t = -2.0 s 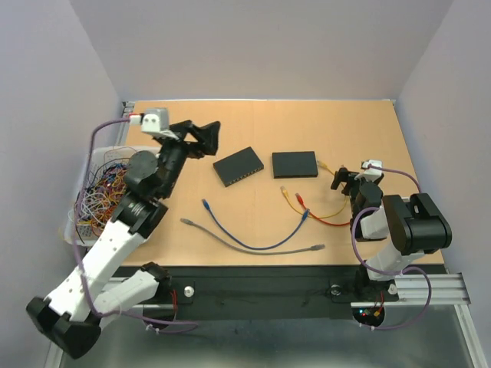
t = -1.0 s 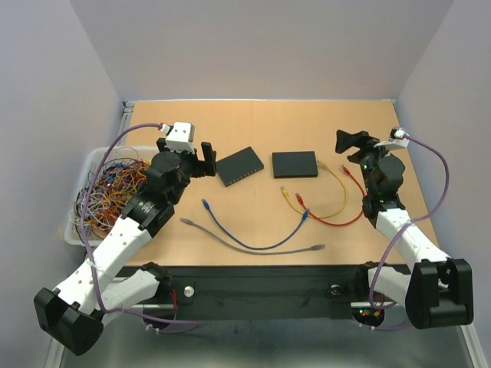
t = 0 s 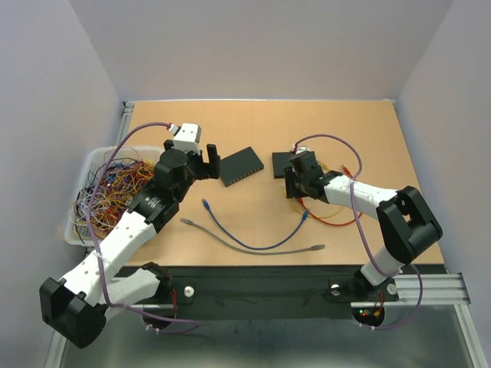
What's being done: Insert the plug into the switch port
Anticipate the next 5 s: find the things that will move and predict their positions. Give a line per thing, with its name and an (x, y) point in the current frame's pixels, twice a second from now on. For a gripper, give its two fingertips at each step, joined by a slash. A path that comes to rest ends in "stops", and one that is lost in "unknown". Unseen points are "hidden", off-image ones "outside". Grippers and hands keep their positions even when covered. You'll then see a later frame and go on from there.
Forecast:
yellow ethernet cable: (336, 212) (336, 212) (336, 212) (336, 212) (338, 215) (318, 216) (310, 217) (313, 215) (316, 215) (321, 217) (323, 218)
robot's left gripper: (192, 153)/(218, 157) (193, 154)/(218, 158) (193, 154)/(218, 158) (194, 155)/(219, 159) (195, 157)/(220, 160) (195, 154)/(220, 158) (195, 155)/(221, 159) (193, 155)/(218, 157) (201, 130)/(223, 129) (222, 146)/(239, 146) (234, 165)/(252, 167)
robot's right gripper: (287, 192)/(298, 191) (280, 193)/(290, 191) (285, 194)/(290, 193) (285, 195)/(286, 195) (285, 199)/(287, 198) (266, 210)/(267, 209) (258, 219)/(258, 218) (260, 210)/(261, 209) (268, 212)/(269, 212) (279, 212)/(280, 212) (280, 213)/(281, 213)

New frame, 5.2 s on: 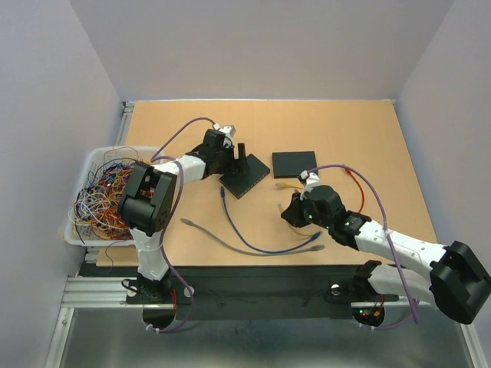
yellow ethernet cable: (324, 219) (324, 219) (319, 222) (313, 221) (309, 220) (308, 219) (307, 220) (305, 220) (305, 219) (305, 218) (307, 214)
robot's right gripper: (281, 215)/(282, 215) (281, 216)/(282, 216) (274, 206)/(275, 206) (260, 203)/(261, 203) (253, 200)/(255, 199) (253, 198)/(254, 197) (252, 197)/(253, 197) (249, 198)/(250, 197) (250, 194)/(252, 193) (250, 192)/(251, 192) (249, 190)/(250, 189)

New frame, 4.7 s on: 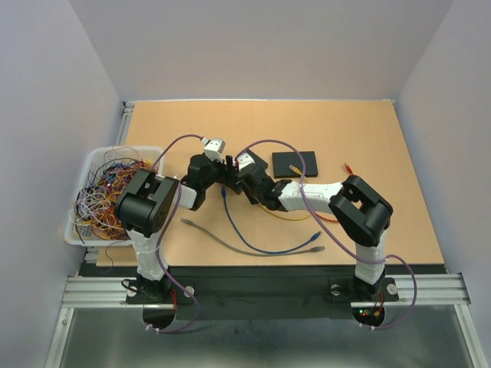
black network switch with visible ports: (245, 172) (247, 168) (246, 168) (244, 171) (245, 174) (248, 173) (251, 171) (245, 167) (227, 153) (213, 137) (190, 138)
yellow ethernet cable: (305, 218) (309, 211) (308, 207) (306, 205) (307, 205) (306, 207) (306, 208) (301, 203) (285, 193) (272, 179) (259, 172)
red ethernet cable: (348, 219) (352, 215) (354, 213) (354, 212) (354, 212) (354, 212) (354, 212) (351, 212) (343, 214) (336, 216) (336, 216)
robot's left gripper: (227, 166)/(241, 169) (227, 165)/(240, 169) (230, 161)/(243, 166) (232, 159)/(245, 164) (232, 159)/(247, 164) (234, 157)/(251, 161) (251, 159)/(268, 167) (245, 173)/(262, 182) (233, 157)/(250, 164) (207, 127)/(223, 131) (183, 118)/(203, 120)
robot's right gripper: (250, 192)/(251, 191) (250, 187)/(251, 186) (246, 189)/(247, 188) (243, 189)/(244, 188) (238, 187)/(246, 181) (243, 173)/(260, 162) (273, 172)/(295, 166) (282, 174)/(305, 169) (281, 177)/(304, 171) (276, 184)/(298, 178) (273, 188)/(294, 182)

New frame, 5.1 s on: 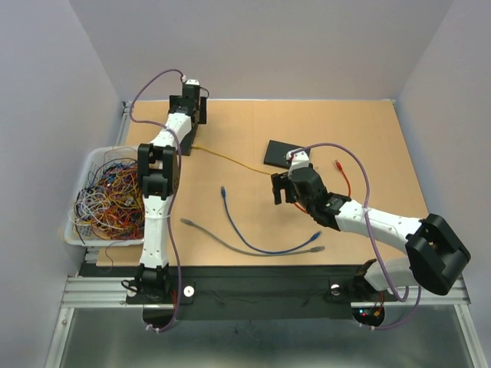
black network switch with visible ports: (184, 138) (183, 139) (183, 137) (183, 137) (193, 139) (214, 144) (217, 145) stops
plain black network switch: (286, 156) (286, 156) (286, 156) (288, 155) (297, 151) (314, 146) (308, 138) (306, 136) (305, 136) (307, 135) (335, 130)
yellow ethernet cable: (255, 169) (254, 173) (255, 173) (256, 171) (267, 172) (287, 179) (288, 177) (288, 176) (285, 175) (287, 175) (286, 171)
robot's left gripper: (177, 119)/(197, 120) (183, 96)/(207, 94) (247, 133)/(266, 137) (263, 146)/(279, 149) (284, 139)/(300, 143) (299, 140)/(316, 143) (301, 135)/(316, 137) (297, 146)/(314, 148) (247, 115)/(268, 115) (227, 157)/(248, 157) (215, 168)/(237, 166)
robot's right gripper: (272, 189)/(294, 182) (269, 160)/(293, 157) (296, 153)/(318, 157) (293, 156)/(309, 160) (311, 149)/(323, 154) (327, 144)/(336, 149) (318, 130)/(325, 135) (332, 127)/(341, 133) (286, 117)/(297, 120) (268, 135)/(279, 137) (298, 129)/(309, 132)

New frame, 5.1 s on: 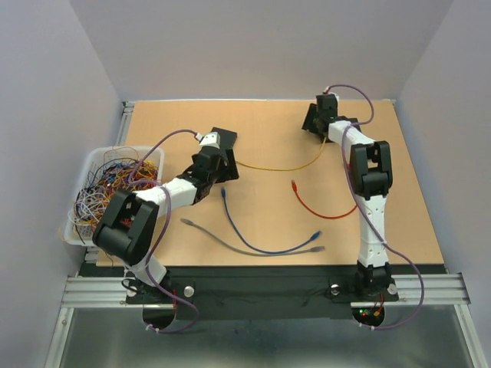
black network switch with visible ports: (220, 146) (224, 139) (237, 126) (243, 124) stops
plain black network switch: (338, 129) (355, 129) (360, 128) (359, 129) (359, 129) (360, 136) (353, 162) (344, 184) (343, 183) (327, 174) (293, 164)
yellow ethernet cable: (286, 170) (291, 164) (300, 152) (310, 141) stops
red ethernet cable: (344, 215) (344, 215) (344, 215) (344, 215) (344, 215) (344, 215) (336, 229) (325, 249) stops
robot's left gripper: (214, 172)/(236, 169) (213, 161)/(232, 156) (216, 135)/(234, 130) (204, 140)/(222, 133) (205, 142)/(223, 136) (211, 145)/(228, 140) (215, 156)/(233, 152) (233, 161)/(251, 159) (269, 160)/(286, 161) (282, 172)/(297, 173) (271, 168)/(287, 168)
robot's right gripper: (306, 128)/(317, 131) (321, 133)/(333, 137) (336, 122)/(355, 131) (348, 111)/(364, 122) (346, 95)/(364, 105) (342, 106)/(360, 114) (326, 149)/(345, 155) (353, 153)/(376, 166) (354, 181)/(372, 197) (331, 171)/(344, 180) (297, 160)/(310, 165)

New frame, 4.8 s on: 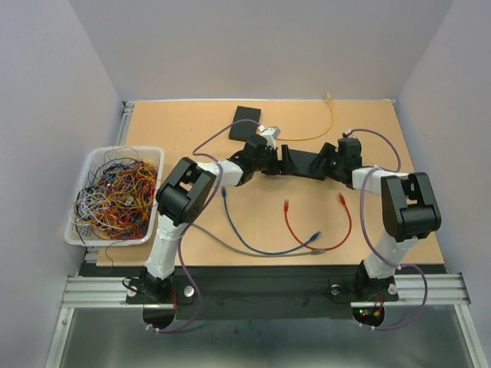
plain black network switch: (305, 164) (273, 163) (259, 169) (257, 175) stops
red ethernet cable: (325, 249) (325, 249) (325, 249) (325, 249) (325, 249) (326, 249) (328, 246) (325, 243) (321, 240) (318, 235) (311, 228)
robot's left gripper: (281, 169)/(297, 169) (256, 184)/(273, 184) (244, 193)/(261, 192) (238, 184)/(256, 183) (217, 178)/(238, 179) (202, 191)/(223, 190) (200, 188)/(221, 187) (196, 187)/(217, 184) (203, 175)/(224, 173) (219, 160)/(237, 160) (232, 163)/(247, 164)
robot's right gripper: (309, 166)/(322, 173) (273, 158)/(286, 161) (257, 164)/(273, 165) (275, 175)/(293, 175) (281, 210)/(294, 209) (282, 209)/(291, 209) (282, 207)/(285, 207) (276, 230)/(278, 229) (265, 224)/(267, 223) (264, 221)/(266, 220) (253, 206)/(255, 205)

